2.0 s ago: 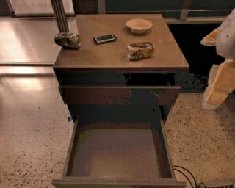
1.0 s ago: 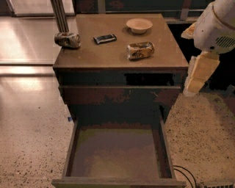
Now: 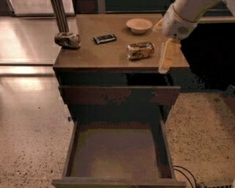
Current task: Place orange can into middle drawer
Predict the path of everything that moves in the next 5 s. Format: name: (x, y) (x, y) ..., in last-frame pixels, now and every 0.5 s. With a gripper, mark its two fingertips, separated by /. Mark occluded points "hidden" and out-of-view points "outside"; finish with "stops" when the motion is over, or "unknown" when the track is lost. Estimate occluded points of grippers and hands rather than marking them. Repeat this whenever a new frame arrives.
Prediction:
robot gripper: (162, 71)/(154, 29) (161, 70)/(152, 27) (155, 65)/(148, 21) (146, 58)/(136, 18) (144, 56)/(136, 17) (145, 57)/(139, 19) (147, 61)/(142, 25) (141, 65)/(134, 33) (137, 65)/(132, 34) (134, 64)/(130, 36) (132, 61)/(130, 38)

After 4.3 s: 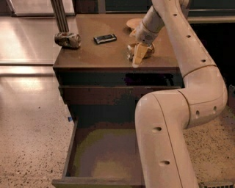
orange can: (140, 51) (140, 50) (141, 49) (141, 43) (144, 29) (145, 18) (133, 40) (130, 50) (129, 60) (127, 85) (123, 112)
robot gripper: (135, 66)/(131, 35) (133, 62)/(130, 37) (131, 58)/(129, 40) (130, 51)/(129, 36) (130, 38)/(129, 20) (129, 28)/(129, 8) (117, 49)/(117, 28) (115, 59)/(116, 38) (114, 70)/(115, 48) (112, 95)/(112, 73) (109, 124)/(108, 102)

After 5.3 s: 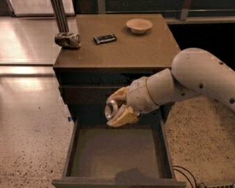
orange can: (123, 112) (118, 119) (110, 126) (109, 133) (110, 138) (112, 141) (113, 144) (113, 146) stops
robot gripper: (109, 124)/(108, 102) (106, 130)/(106, 109) (100, 136)/(101, 116) (100, 142)/(101, 124) (102, 146)/(103, 129) (106, 149)/(106, 133) (108, 151)/(109, 136) (109, 153)/(109, 138) stops

